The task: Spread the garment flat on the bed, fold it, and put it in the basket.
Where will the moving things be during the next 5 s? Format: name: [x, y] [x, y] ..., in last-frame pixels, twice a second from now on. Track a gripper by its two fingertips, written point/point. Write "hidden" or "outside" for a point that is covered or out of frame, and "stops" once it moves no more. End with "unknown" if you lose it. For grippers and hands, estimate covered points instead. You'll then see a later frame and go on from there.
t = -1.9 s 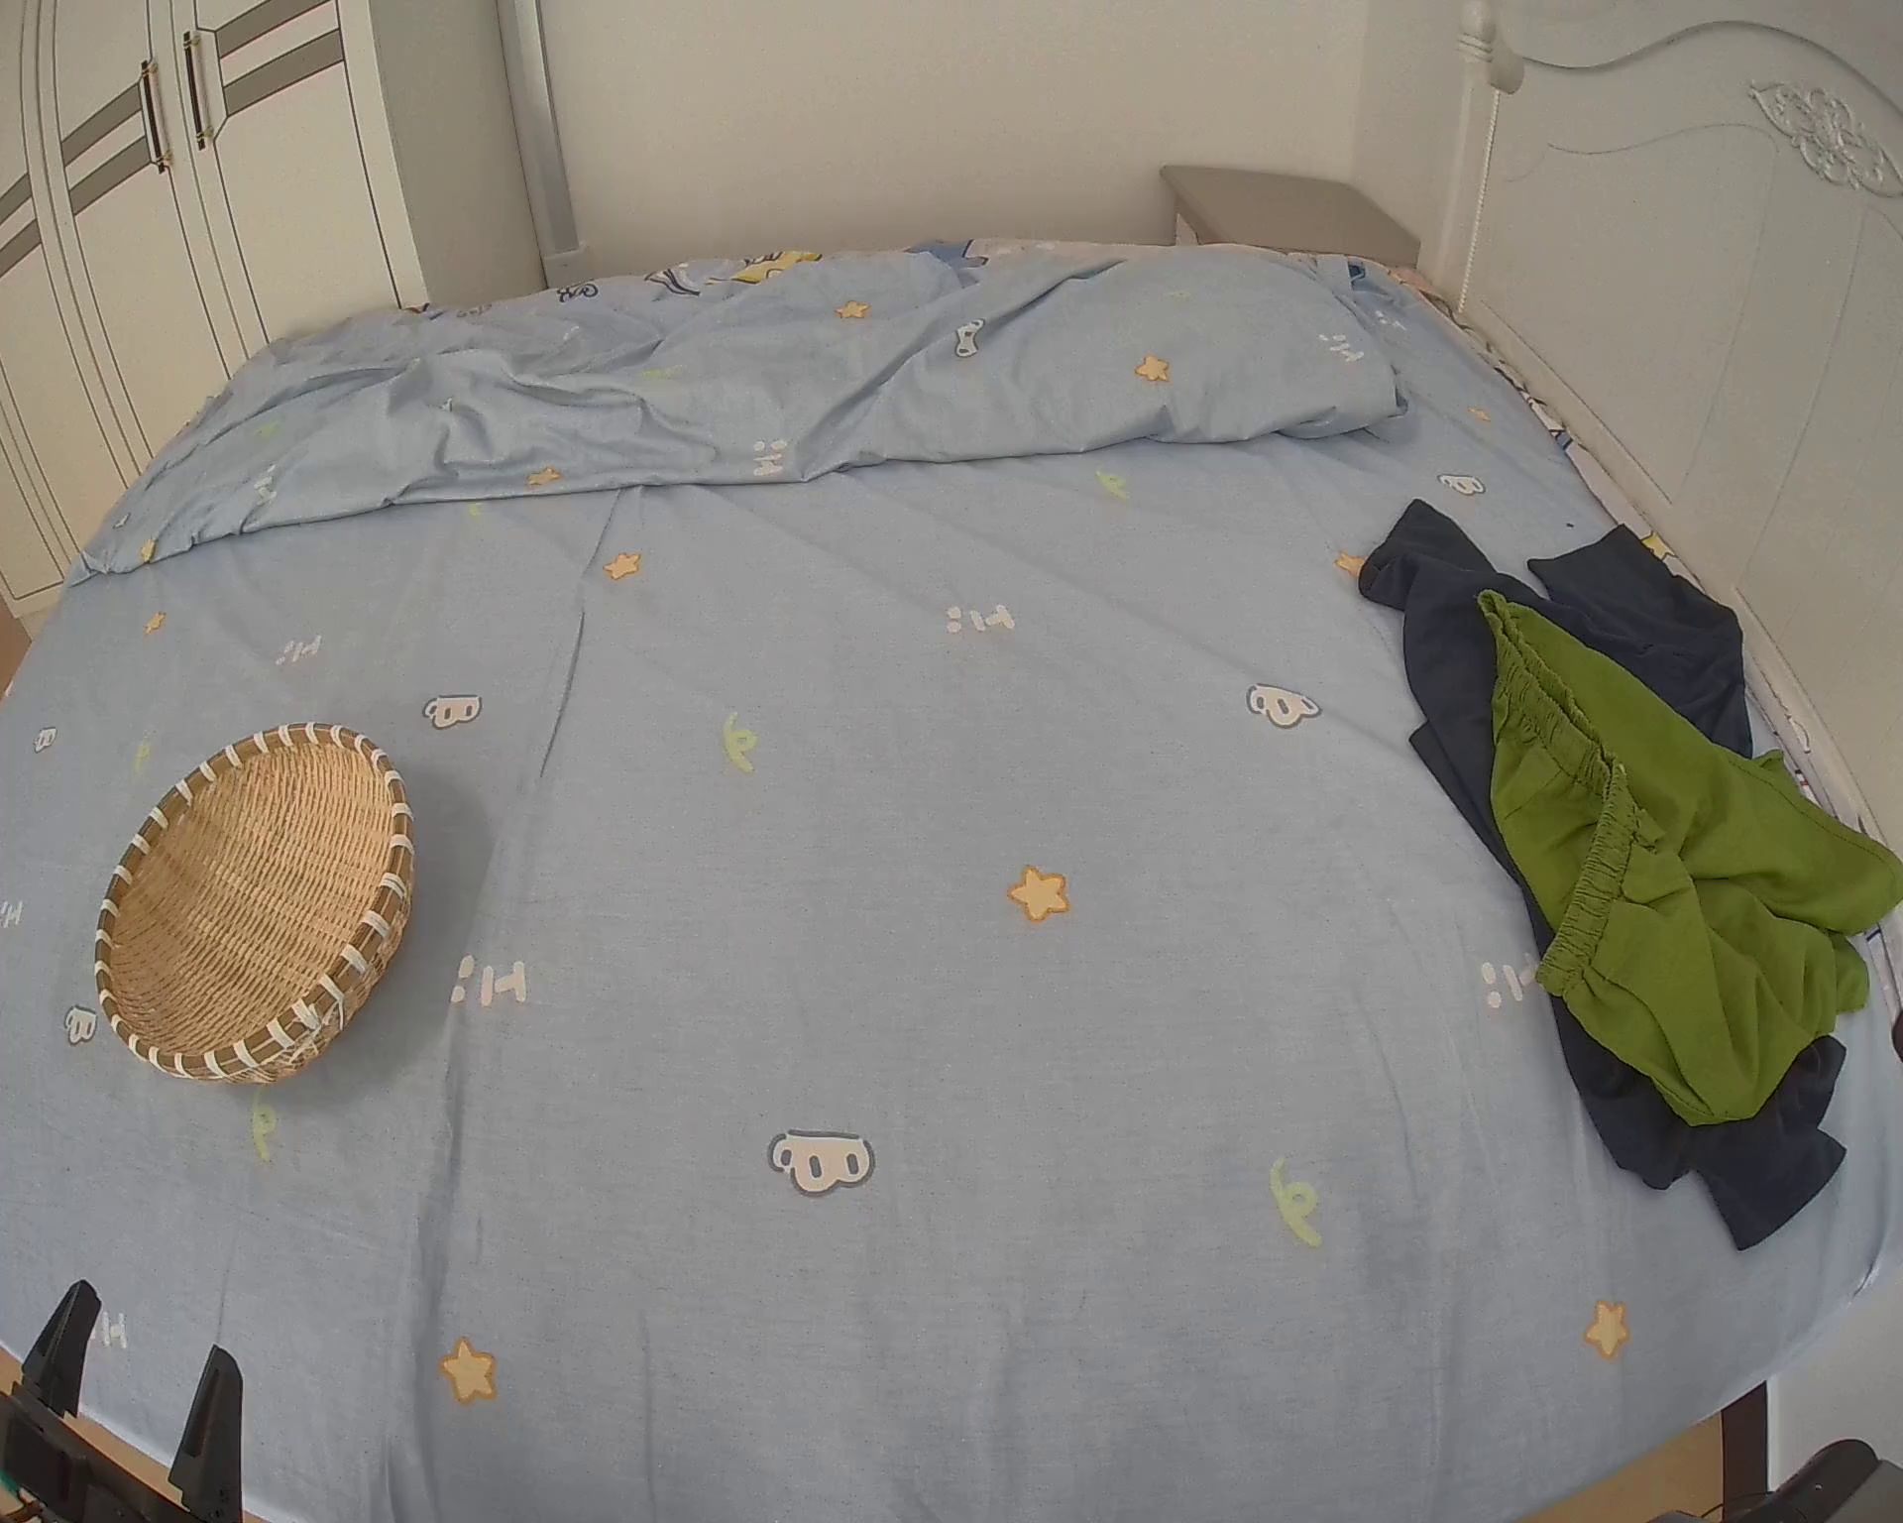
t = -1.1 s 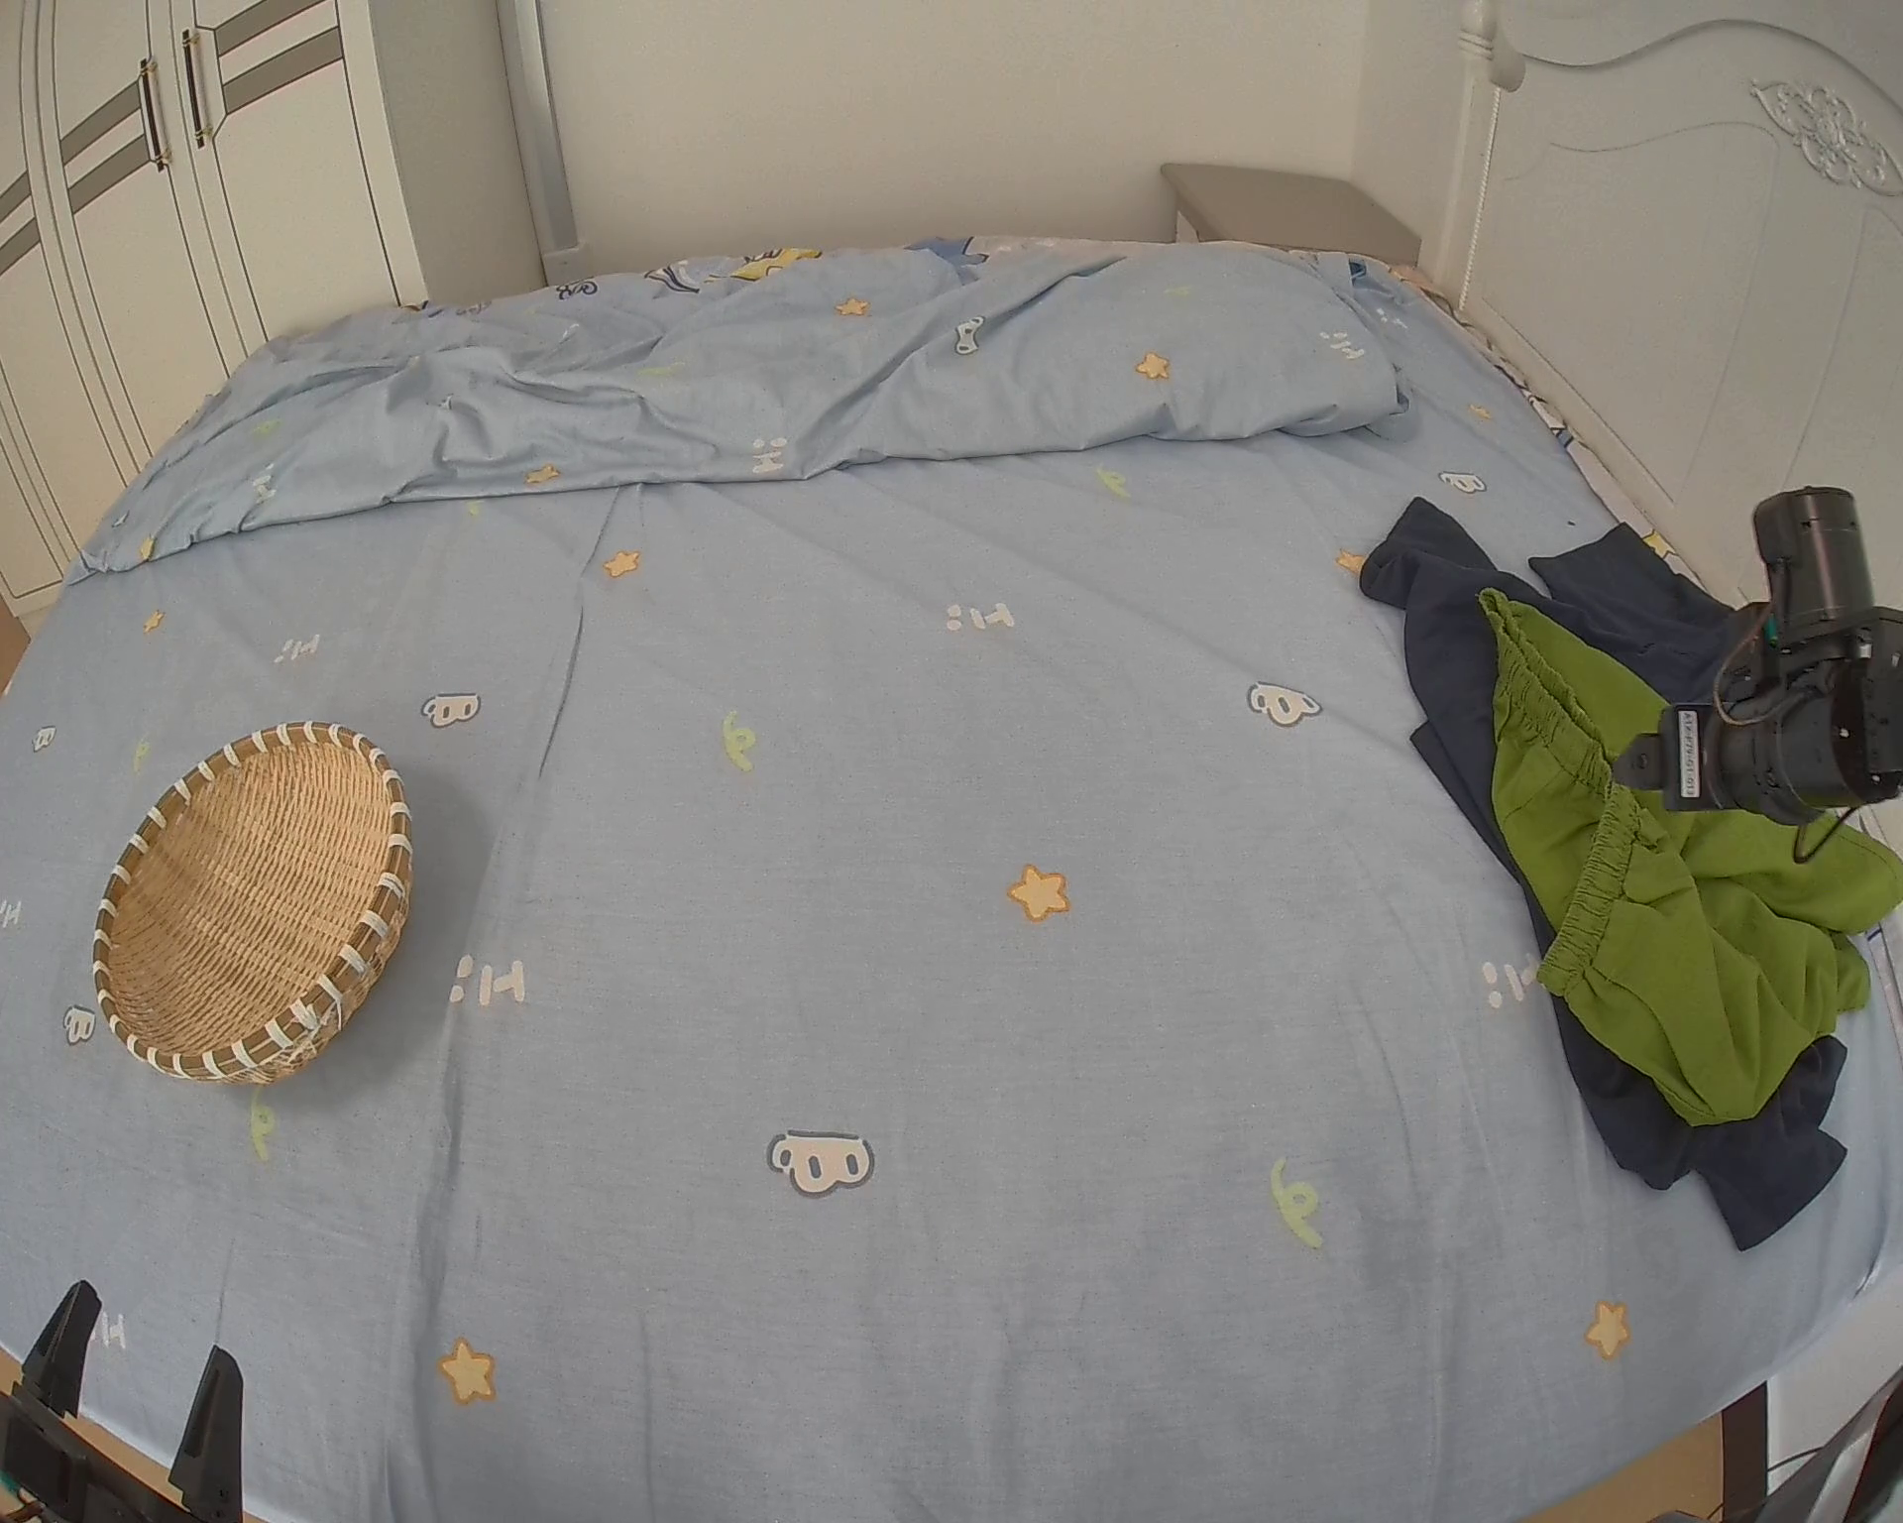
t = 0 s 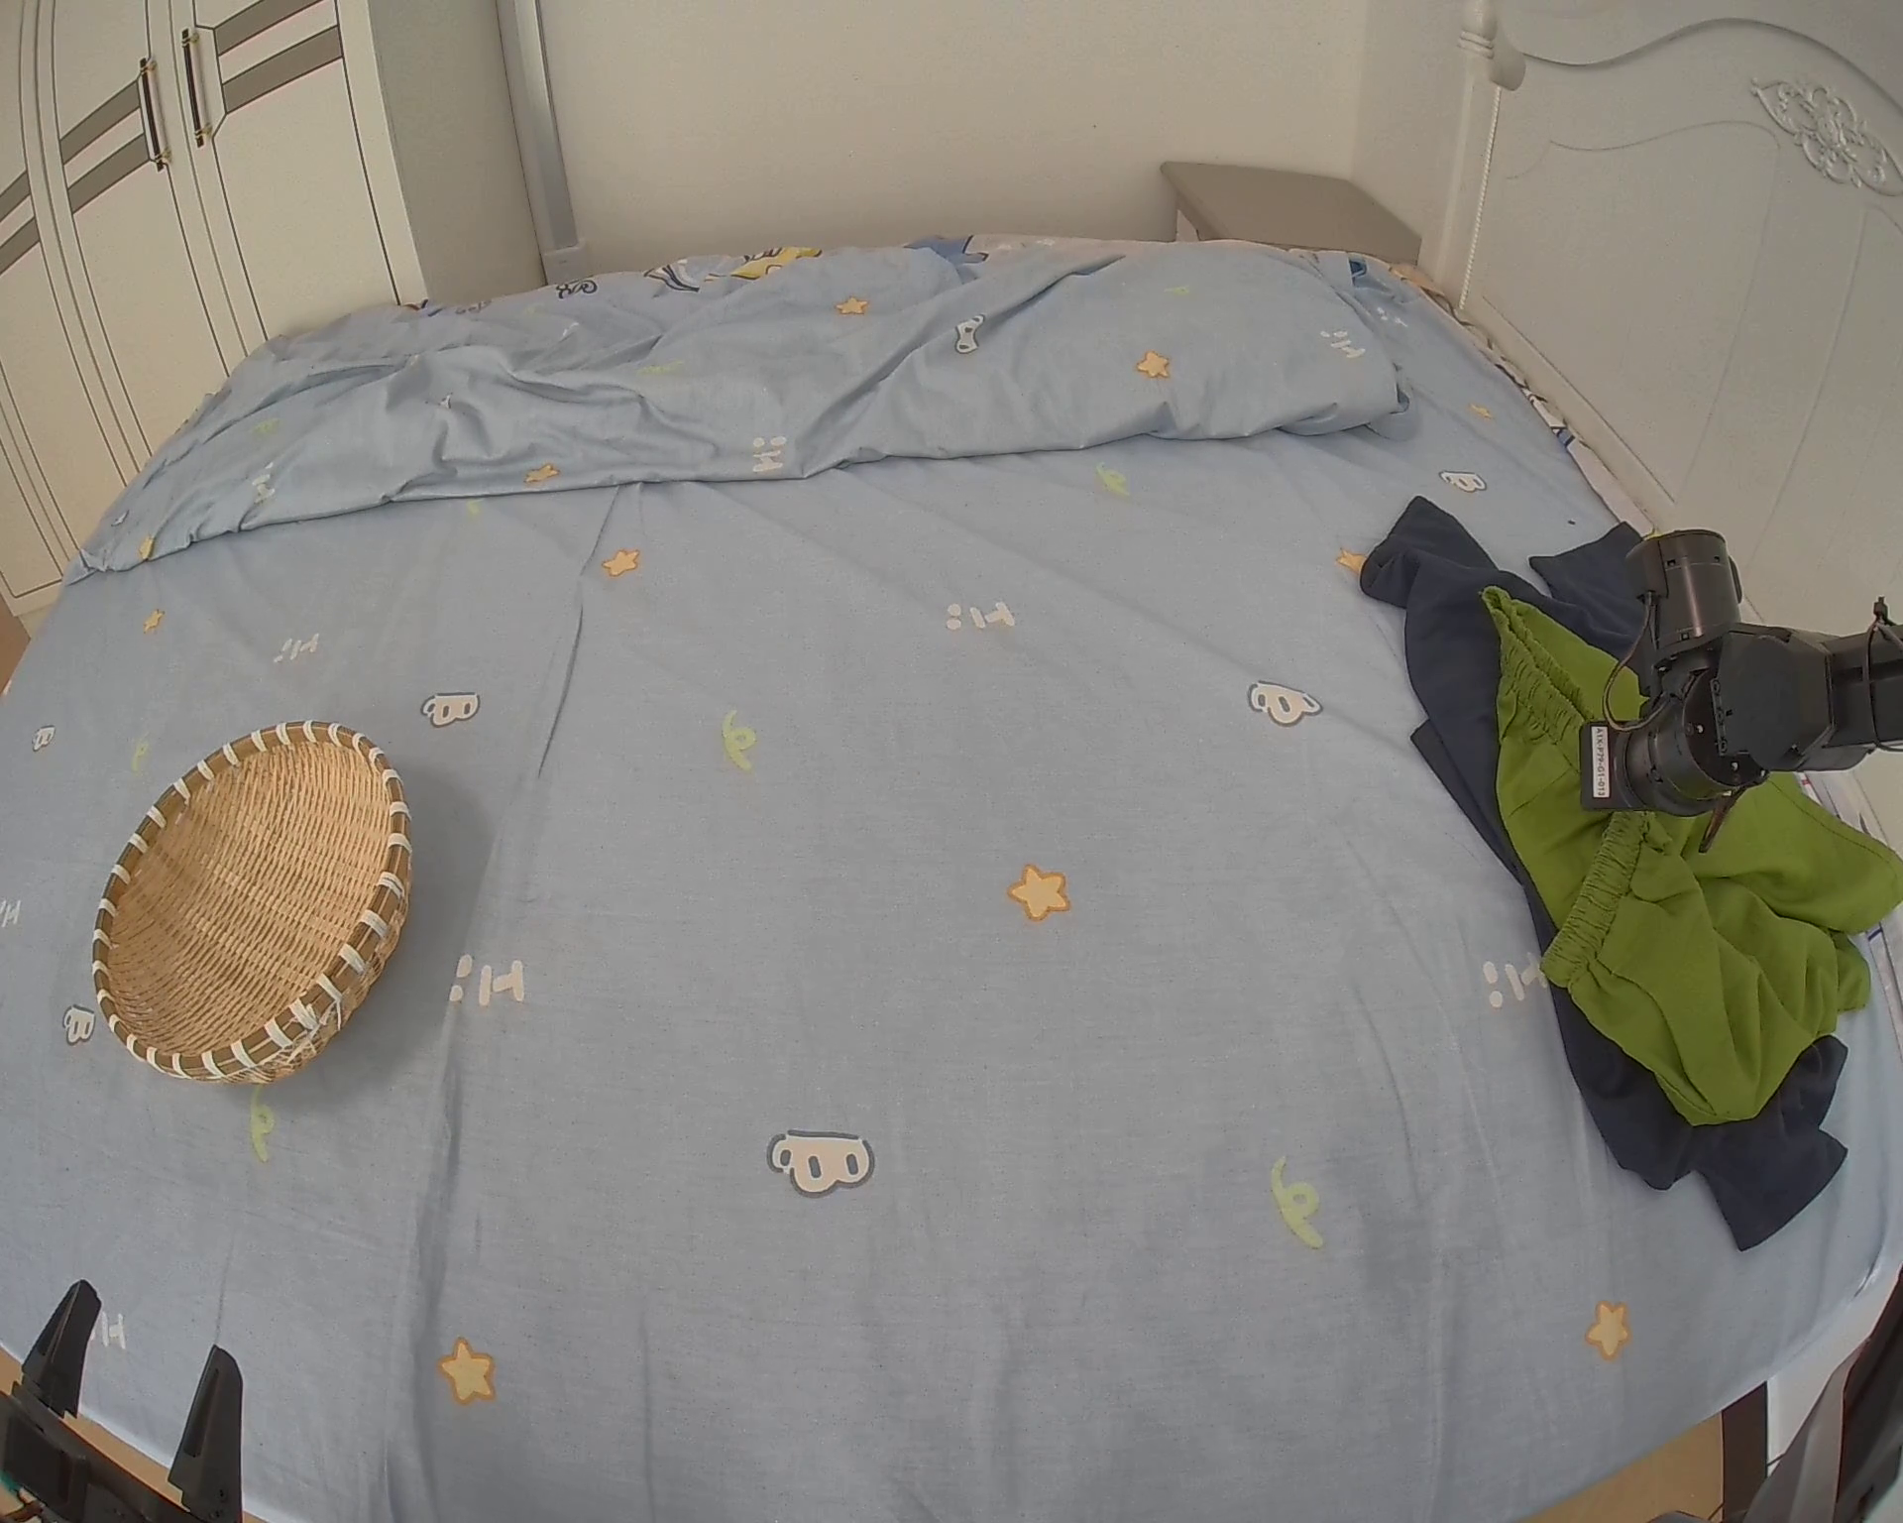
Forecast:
green drawstring shorts: [1680, 869] [1677, 869] [1677, 816] [1478, 810] [1124, 942] [1022, 1038] [981, 1077] stops
robot's left gripper: [84, 1276]/[214, 1346] [84, 1276]/[215, 1346] [84, 1276]/[215, 1346] [84, 1276]/[215, 1346] [84, 1276]/[215, 1346] [84, 1276]/[214, 1346] [84, 1276]/[214, 1346] [83, 1276]/[214, 1346] [0, 1205]/[100, 1296] [227, 1096]/[258, 1119] [486, 1232]/[576, 1302]
robot's right gripper: [1603, 788]/[1632, 786] [1599, 792]/[1611, 792] [1551, 605]/[1564, 614] [1346, 508]/[1361, 525] [815, 521]/[841, 538] [609, 772]/[821, 832] [779, 844]/[977, 899] [1105, 1019]/[1249, 1068] [1345, 1177]/[1437, 1216] [1381, 1103]/[1455, 1148] [1382, 1091]/[1453, 1136]

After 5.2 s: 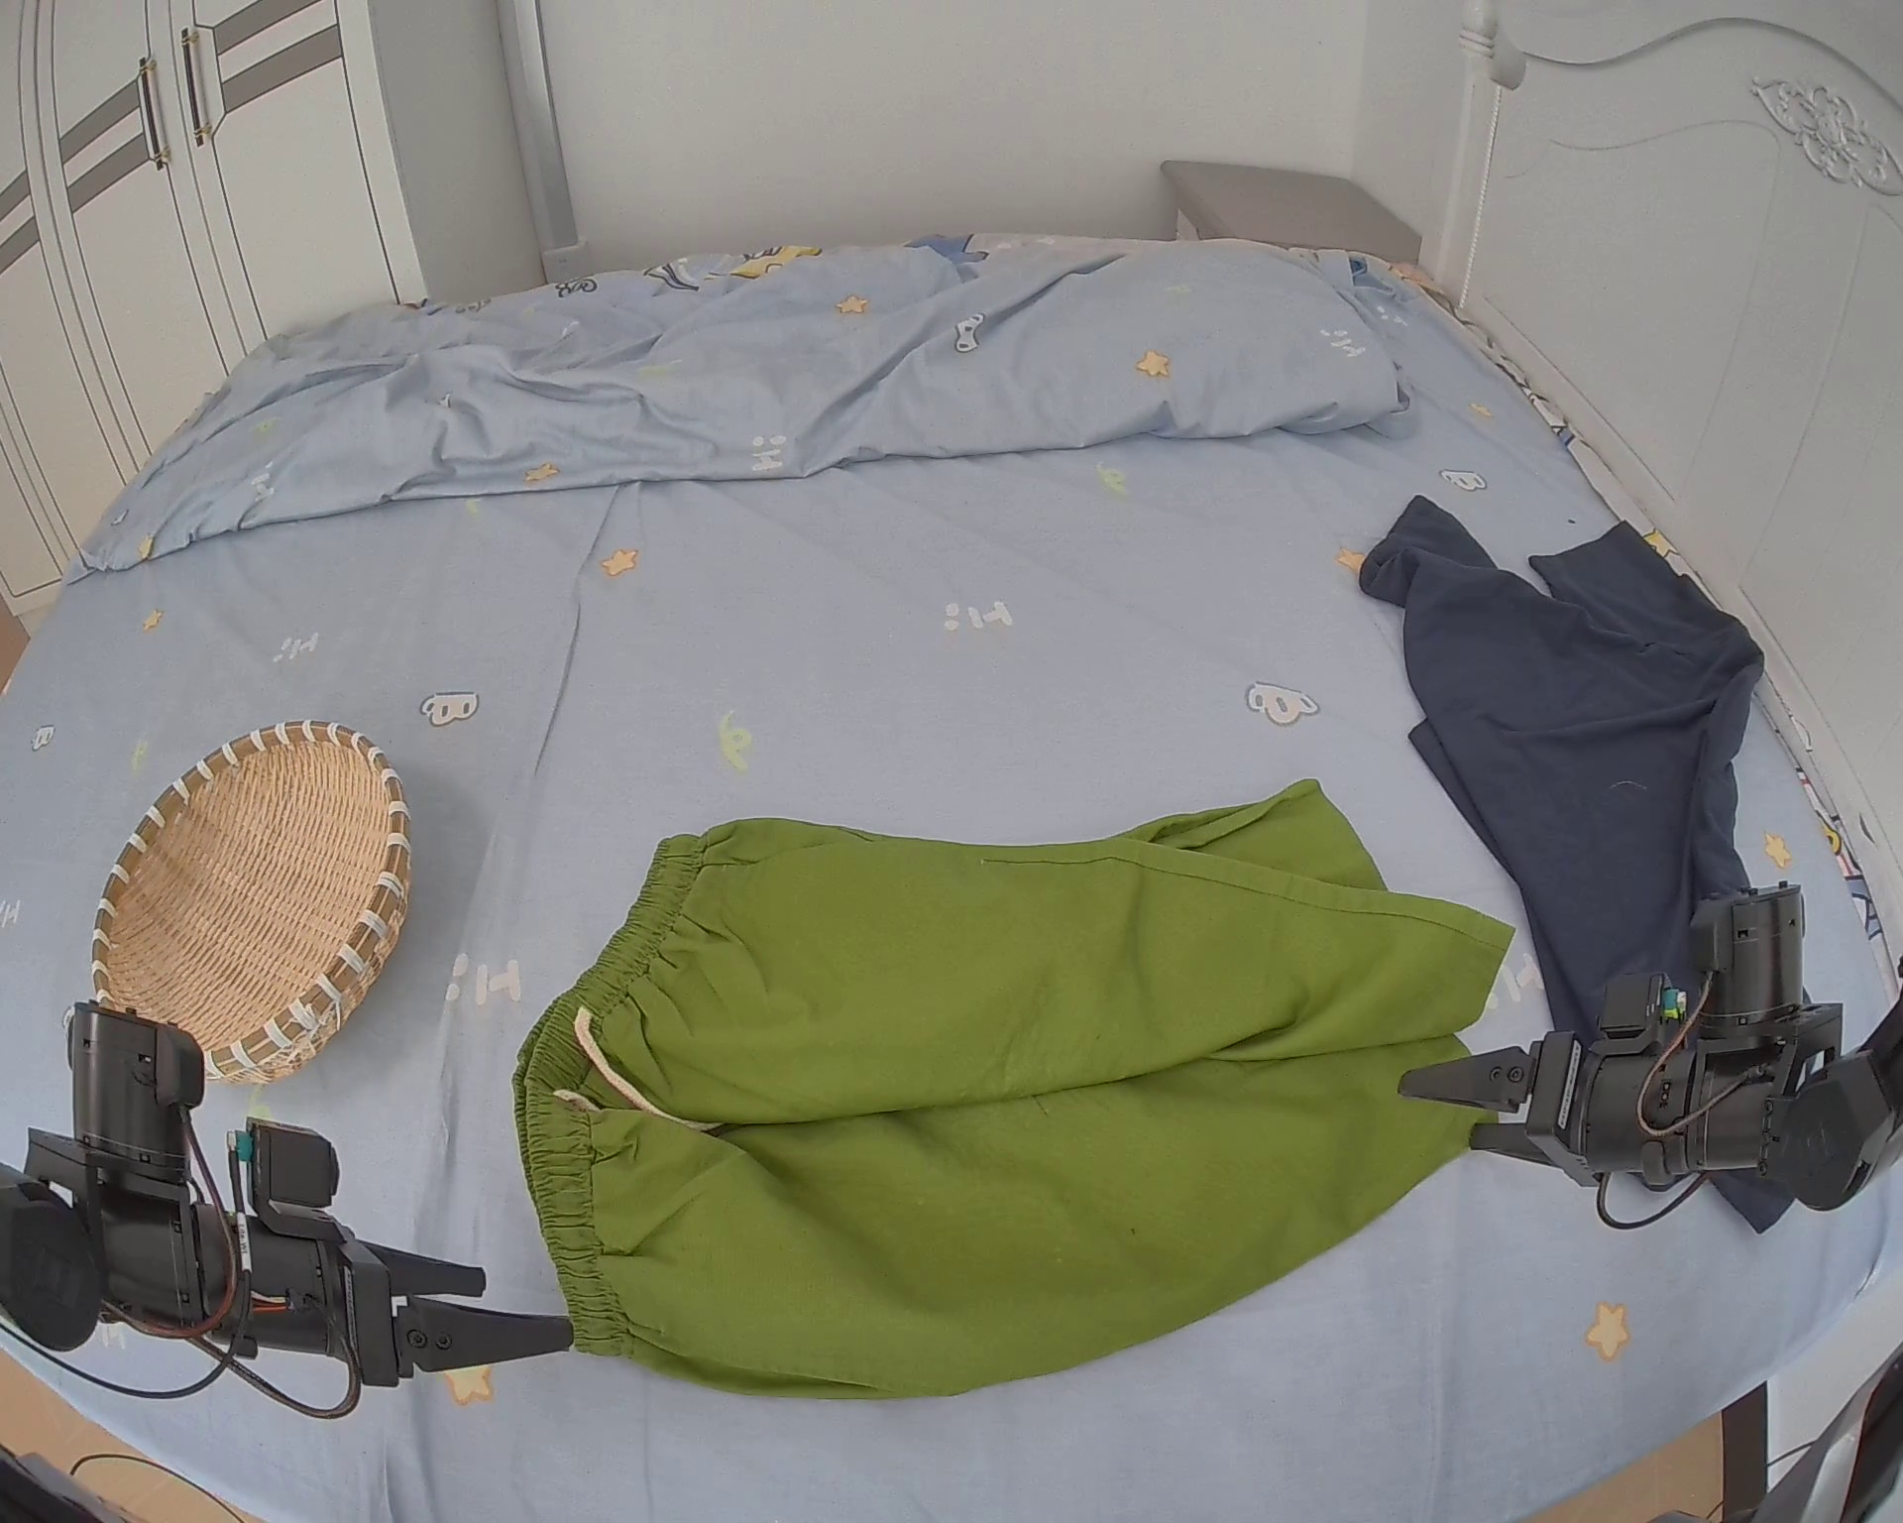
green drawstring shorts: [981, 1077] [981, 1077] [981, 1077] [981, 1077] [979, 1077] [973, 1079] [969, 1083] [969, 1083] [969, 1083] [971, 1105] [973, 1181]
robot's left gripper: [476, 1267]/[556, 1320] [523, 1293]/[597, 1332] [581, 1295]/[646, 1345] [601, 1285]/[663, 1339] [610, 1307]/[616, 1311] [578, 1336]/[584, 1334] [569, 1323]/[575, 1321] [570, 1323]/[576, 1322] [570, 1325]/[576, 1323] [546, 1350]/[552, 1346] [501, 1399]/[507, 1393]
robot's right gripper: [1395, 1089]/[1464, 1137] [1440, 1050]/[1503, 1105] [1458, 1026]/[1519, 1080] [1461, 1024]/[1521, 1078] [1464, 1025]/[1526, 1079] [1431, 1133]/[1503, 1158] [1412, 1126]/[1473, 1157] [1410, 1077]/[1459, 1123] [1447, 1099]/[1450, 1103] [1463, 1139]/[1466, 1142] [1486, 1260]/[1490, 1260]

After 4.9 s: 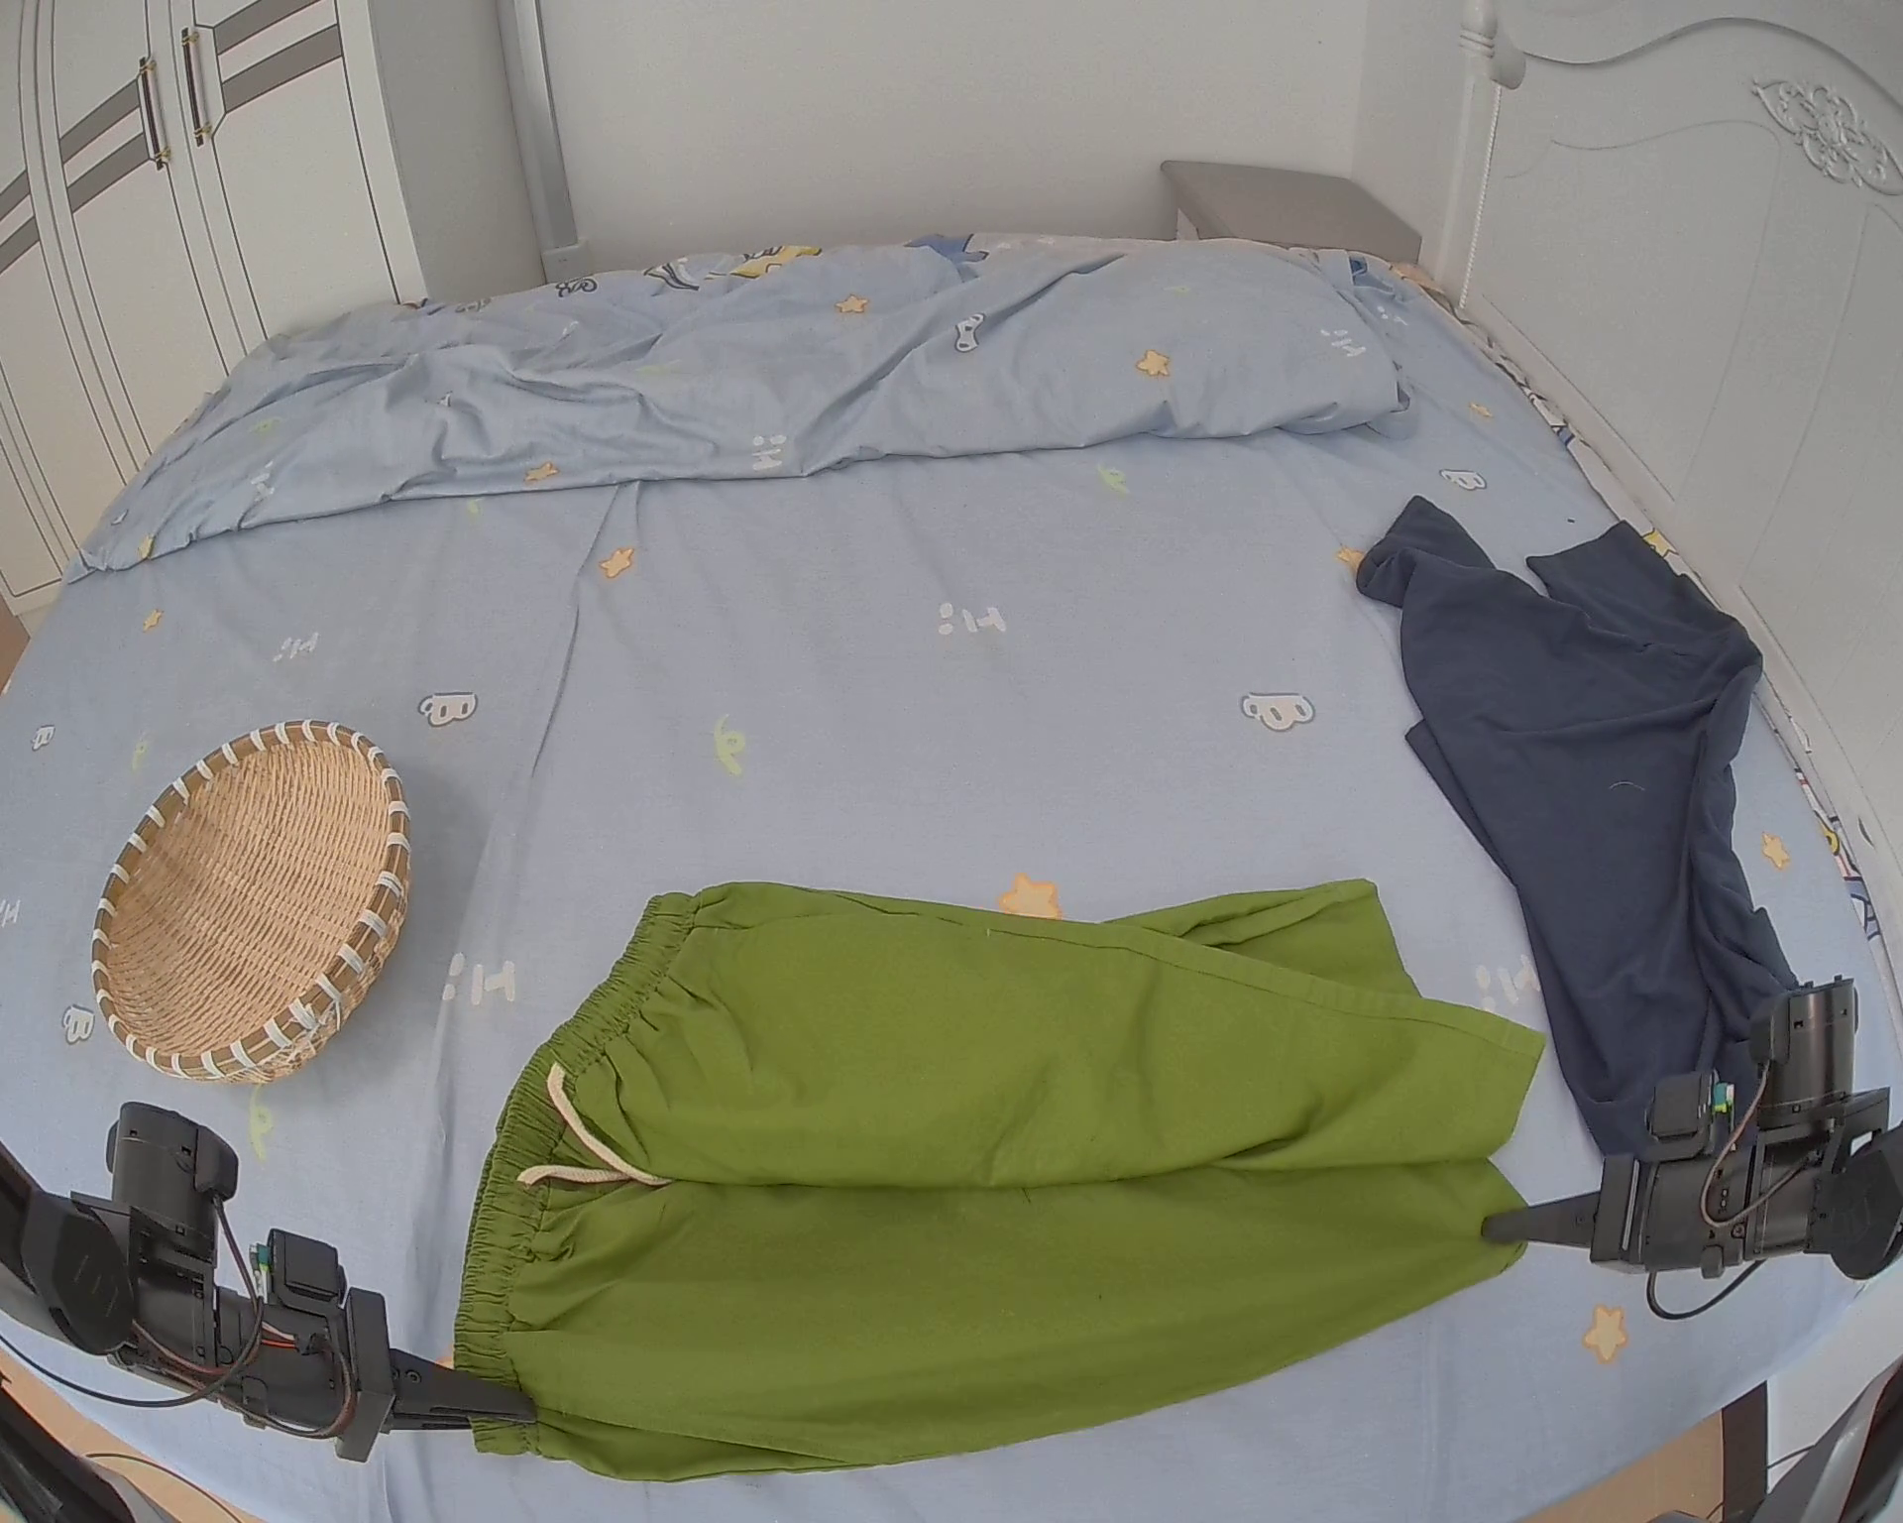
green drawstring shorts: [975, 1169] [963, 1228] [963, 1243] stops
robot's left gripper: [515, 1402]/[520, 1396] [466, 1392]/[472, 1390] [474, 1430]/[482, 1428] [482, 1468]/[494, 1468] [442, 1453]/[521, 1449] [378, 1287]/[453, 1267] [469, 982]/[551, 928] [636, 950]/[725, 899] [661, 982]/[749, 935] [698, 972]/[707, 968] [683, 960]/[692, 955]
robot's right gripper: [1482, 1225]/[1486, 1226] [1488, 1360]/[1493, 1359] [1478, 1371]/[1482, 1370] [1460, 1364]/[1484, 1360] [1452, 1346]/[1518, 1336] [1524, 1248]/[1590, 1227] [1563, 1068]/[1627, 1050] [1539, 1043]/[1603, 1026] [1523, 1063]/[1587, 1044] [1520, 1082]/[1584, 1063] [1476, 1170]/[1543, 1146]

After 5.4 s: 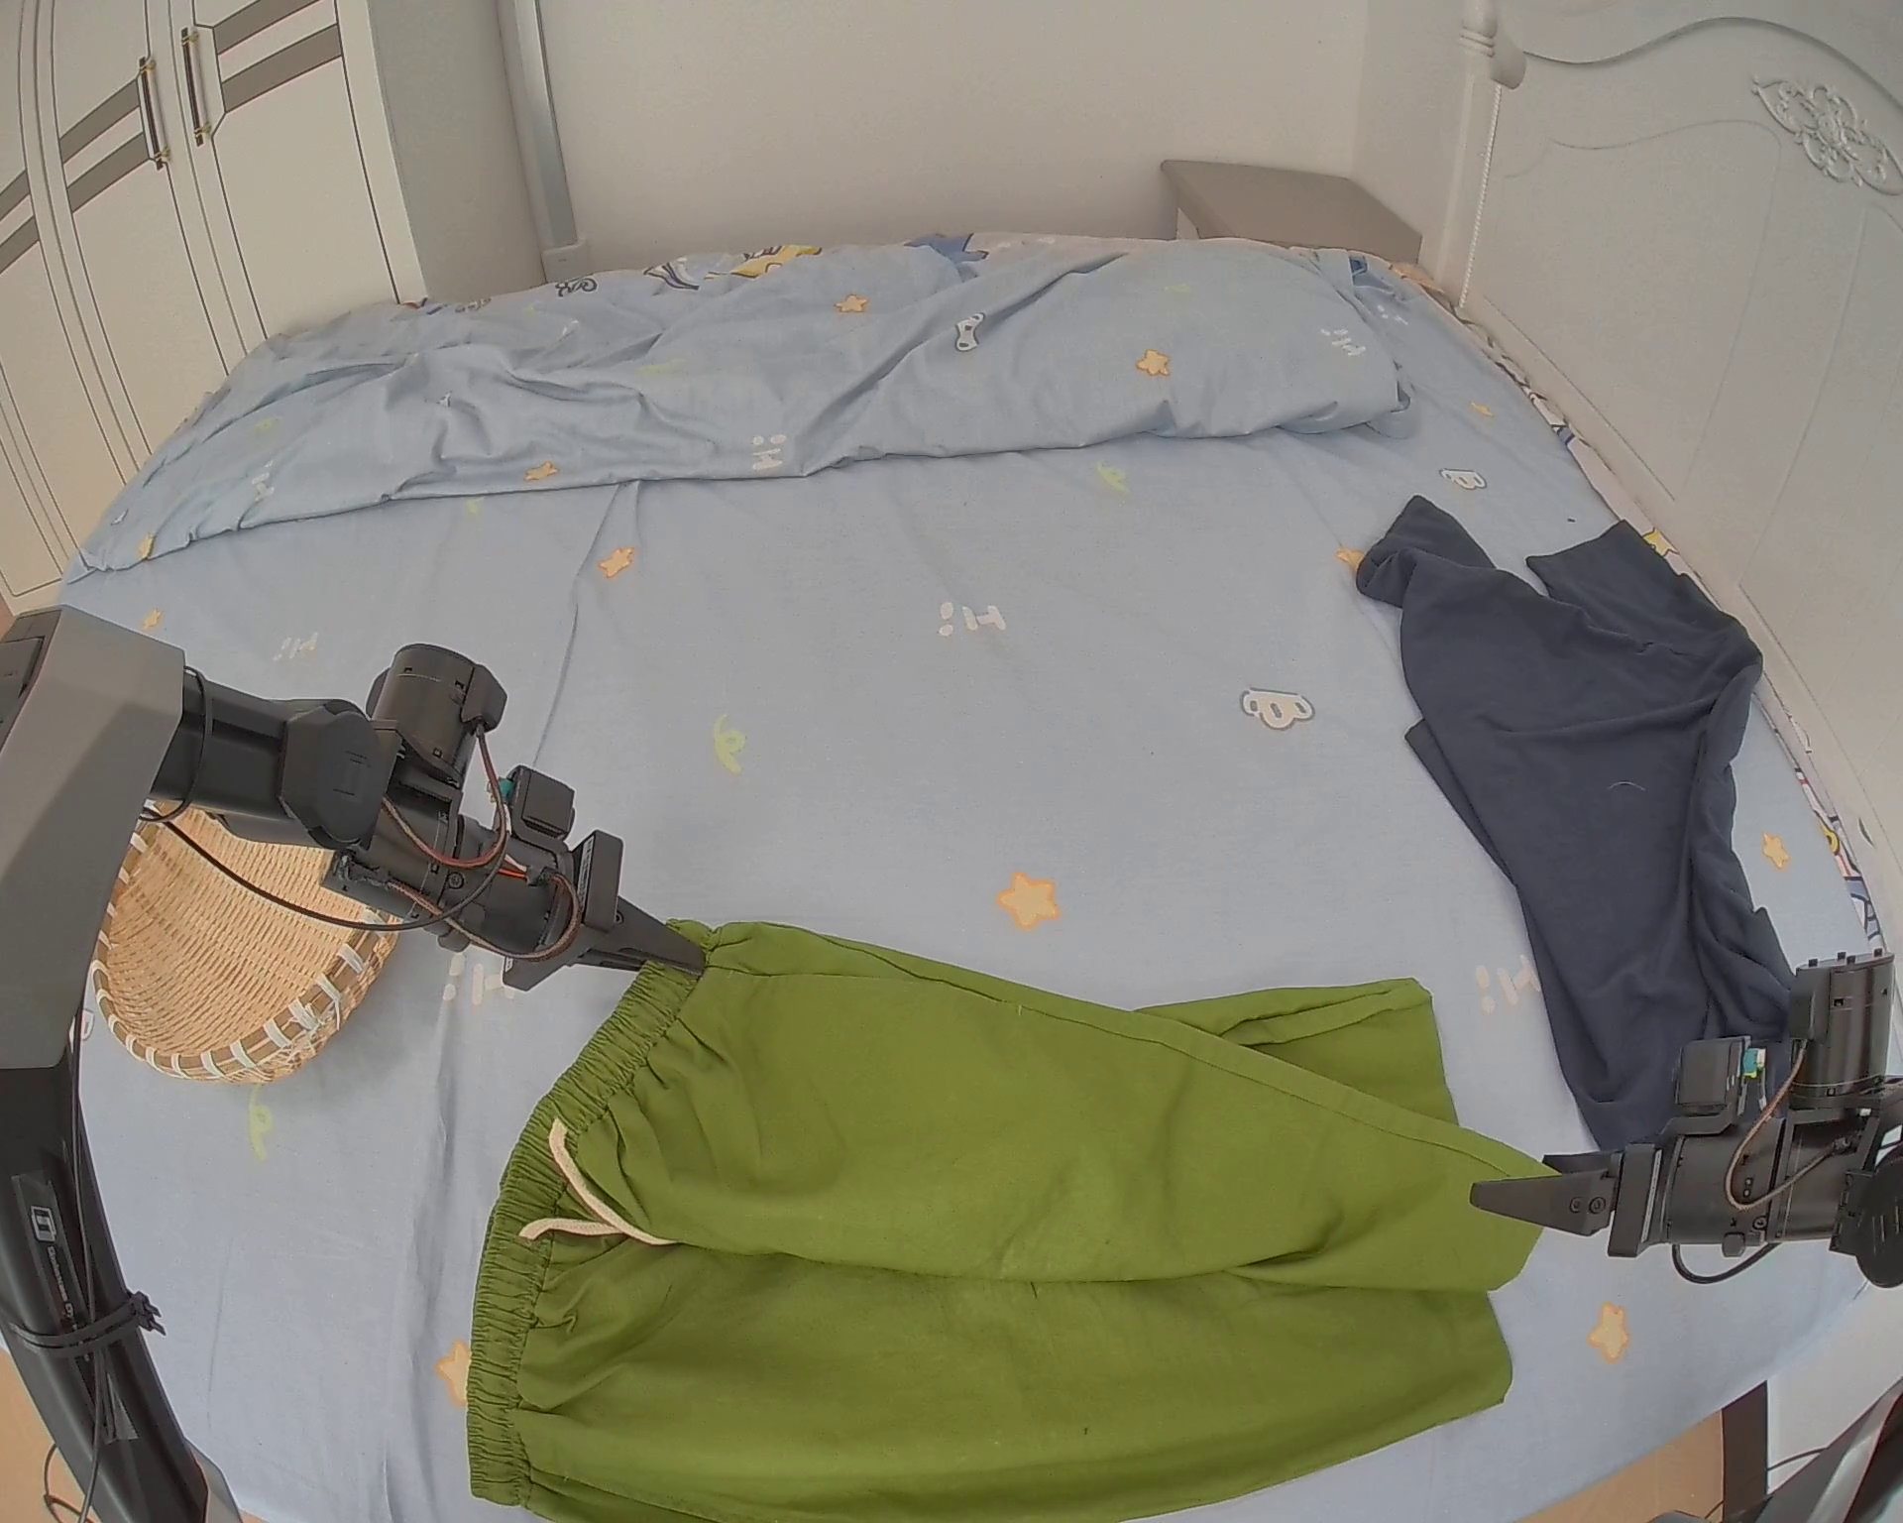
green drawstring shorts: [969, 1240] [969, 1240] [966, 1231] [996, 1172] [998, 1106] [996, 1056] [981, 1047] [975, 1044] [975, 1044] [976, 1056] [981, 1080]
robot's left gripper: [681, 954]/[689, 949] [678, 952]/[687, 947] [662, 943]/[671, 938] [603, 904]/[611, 898] [513, 826]/[521, 819] [491, 797]/[499, 789] [495, 773]/[503, 768] [510, 764]/[518, 760] [519, 744]/[526, 740] [526, 759]/[534, 755] [498, 776]/[571, 734]
robot's right gripper: [1467, 1195]/[1534, 1169] [1494, 1195]/[1499, 1192] [1503, 1148]/[1508, 1146] [1575, 944]/[1580, 942] [1579, 769]/[1585, 769] [1506, 651]/[1513, 651] [1400, 593]/[1409, 593] [1357, 592]/[1365, 593] [1320, 624]/[1328, 624] [1304, 645]/[1313, 646] [1243, 661]/[1338, 664]

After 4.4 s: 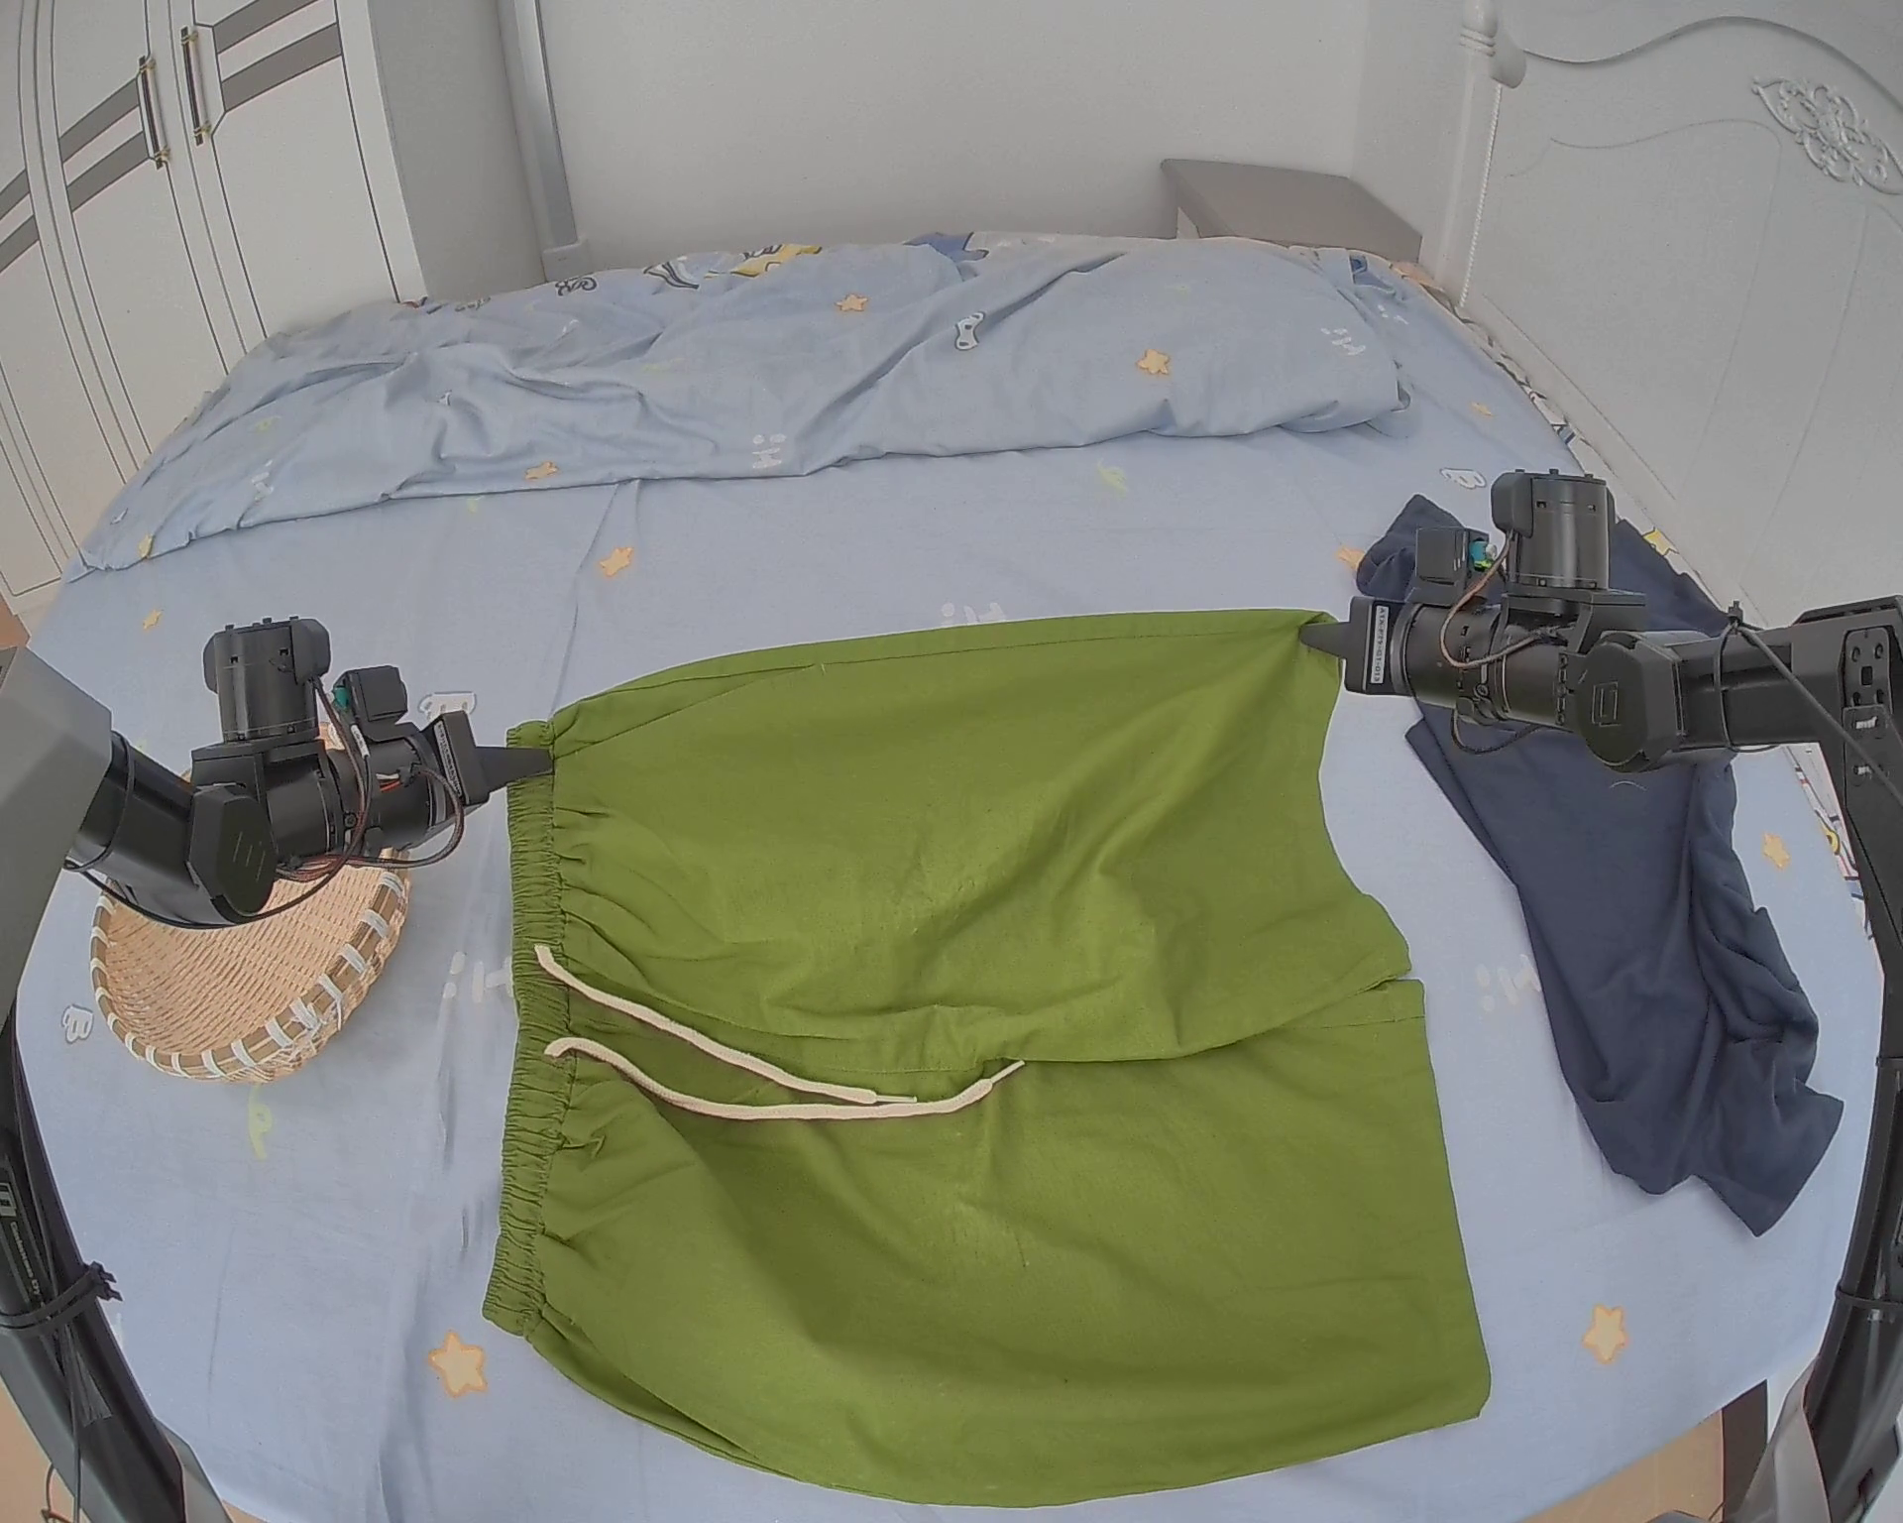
green drawstring shorts: [975, 1050] [981, 1080] stops
robot's left gripper: [525, 757]/[532, 752] [506, 774]/[561, 742] [496, 762]/[575, 718] [463, 900]/[537, 826] [448, 1241]/[516, 1180] [467, 1321]/[546, 1290] [499, 1282]/[577, 1258] [529, 1304]/[536, 1302] [493, 1323]/[500, 1322] stops
robot's right gripper: [1306, 638]/[1314, 639] [1257, 661]/[1330, 663] [1269, 644]/[1367, 657] [1366, 800]/[1464, 827] [1475, 1097]/[1559, 1100] [1491, 1149]/[1565, 1139] [1493, 1142]/[1567, 1132] [1492, 1147]/[1566, 1137] [1447, 1329]/[1531, 1299] [1405, 1466]/[1489, 1420] [1370, 1444]/[1452, 1407]

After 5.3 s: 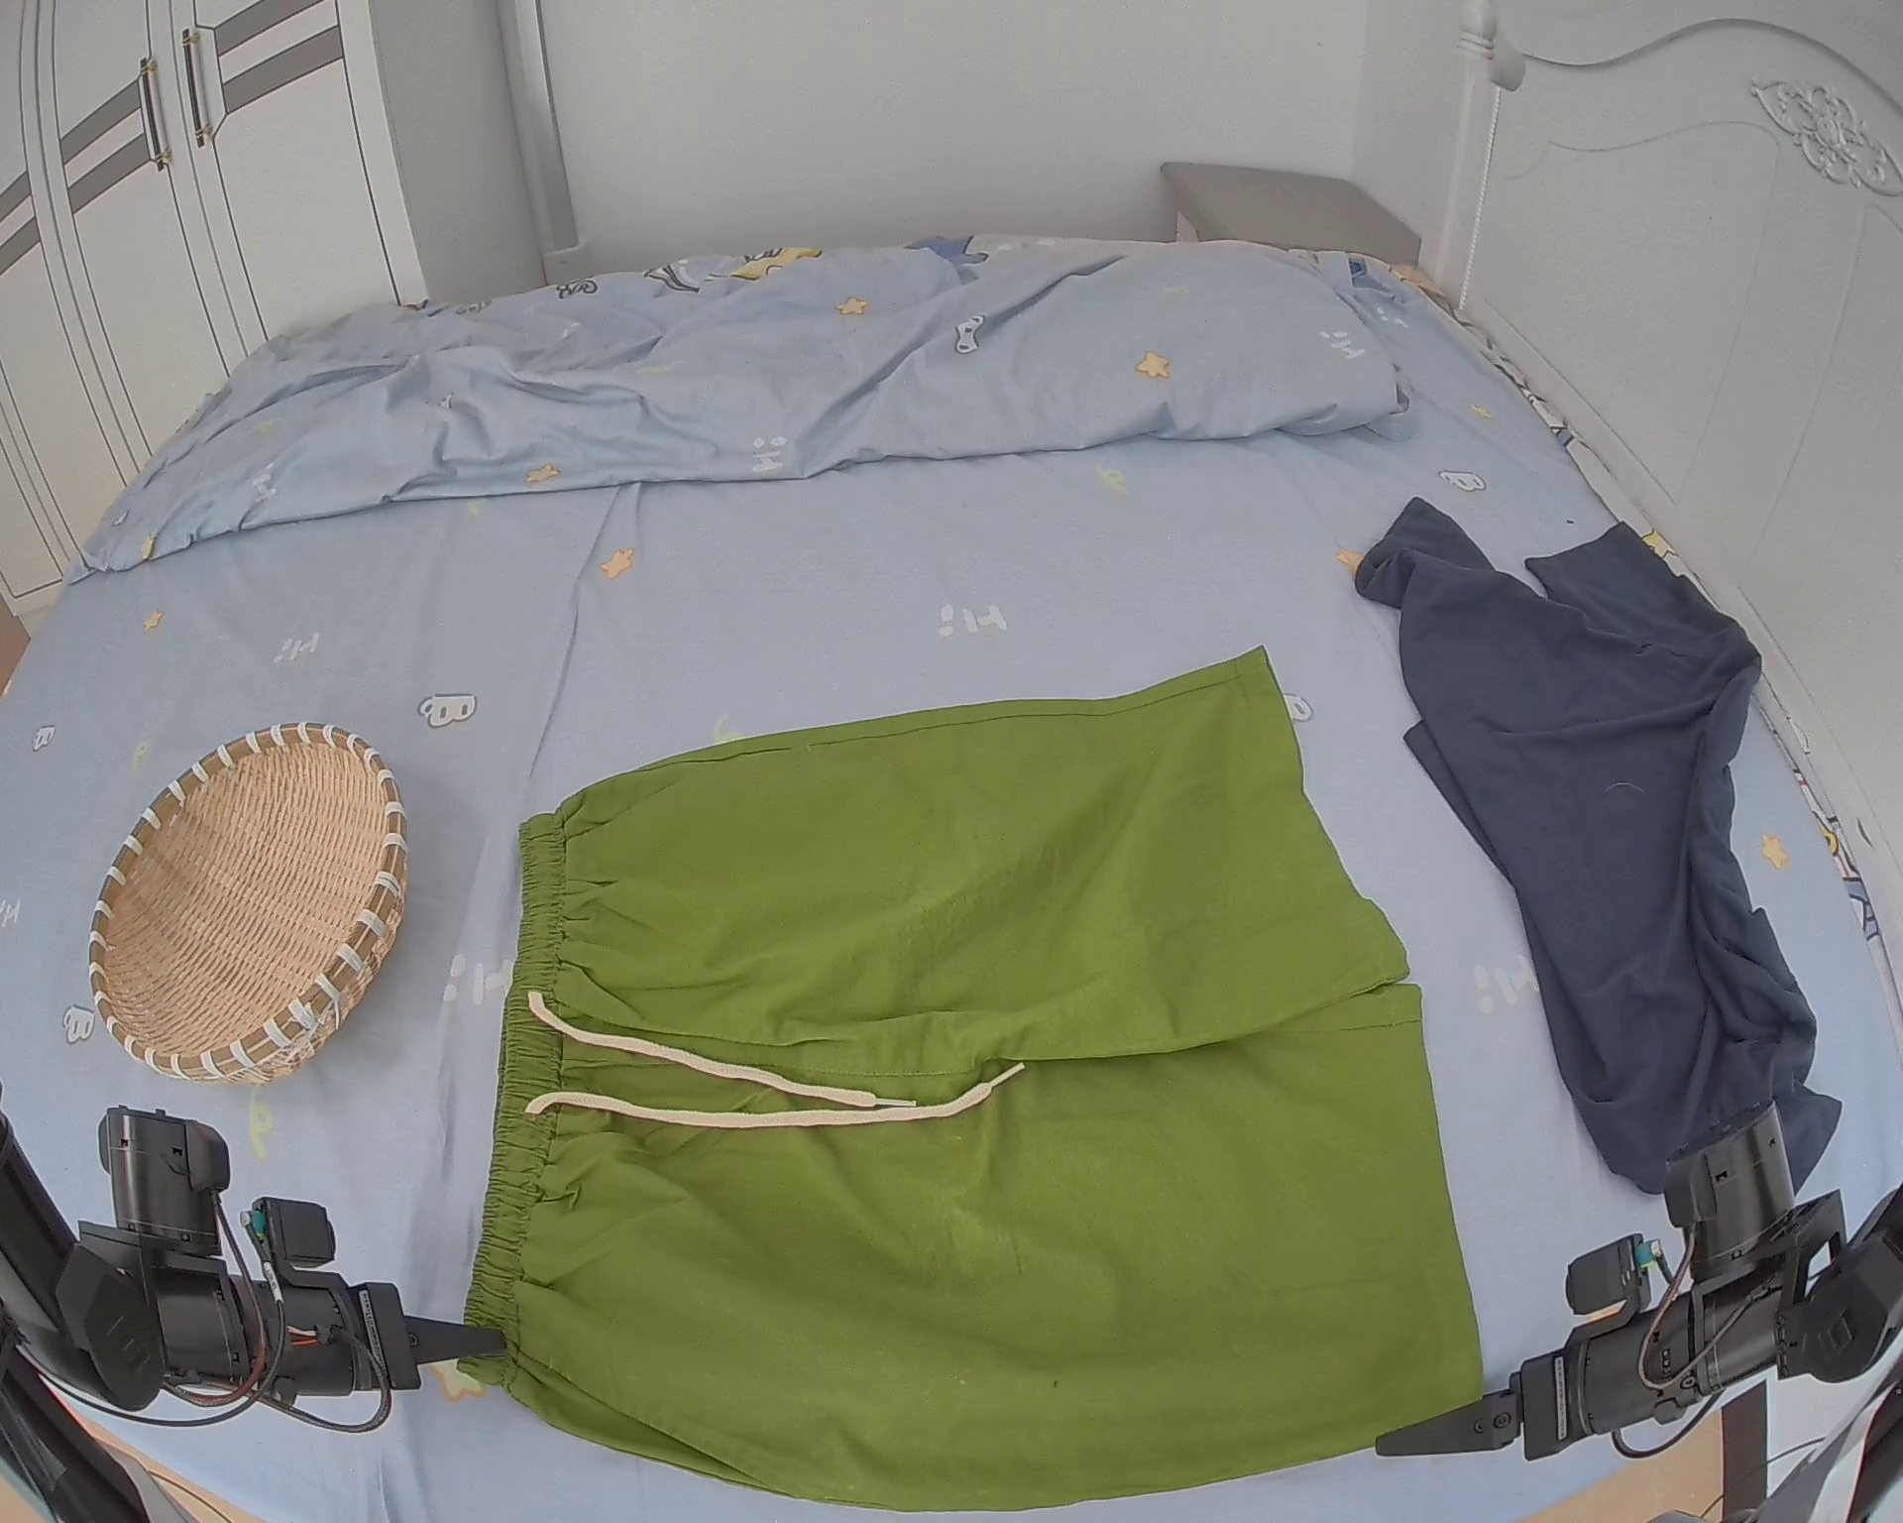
green drawstring shorts: [975, 1092] [972, 1095] [969, 1113] [966, 1123] [964, 1080] [960, 1005] [961, 939] [978, 903] [973, 875] [969, 893] [981, 907]
robot's left gripper: [481, 1329]/[489, 1328] [475, 1325]/[482, 1324] [459, 1364]/[468, 1365] [434, 1376]/[443, 1377] [419, 1328]/[426, 1324] [389, 1100]/[395, 1092] [419, 941]/[426, 931] [437, 880]/[443, 870] [431, 844]/[437, 834] [434, 845]/[440, 835] [446, 852]/[452, 842]
robot's right gripper: [1372, 1448]/[1452, 1417] [1419, 1432]/[1426, 1430] [1437, 1467]/[1445, 1464] [1446, 1469]/[1453, 1466] [1485, 1350]/[1492, 1349] [1529, 1015]/[1536, 1018] [1467, 805]/[1475, 810] [1415, 678]/[1423, 684] [1381, 611]/[1388, 616] [1382, 690]/[1390, 696] [1454, 723]/[1461, 728]

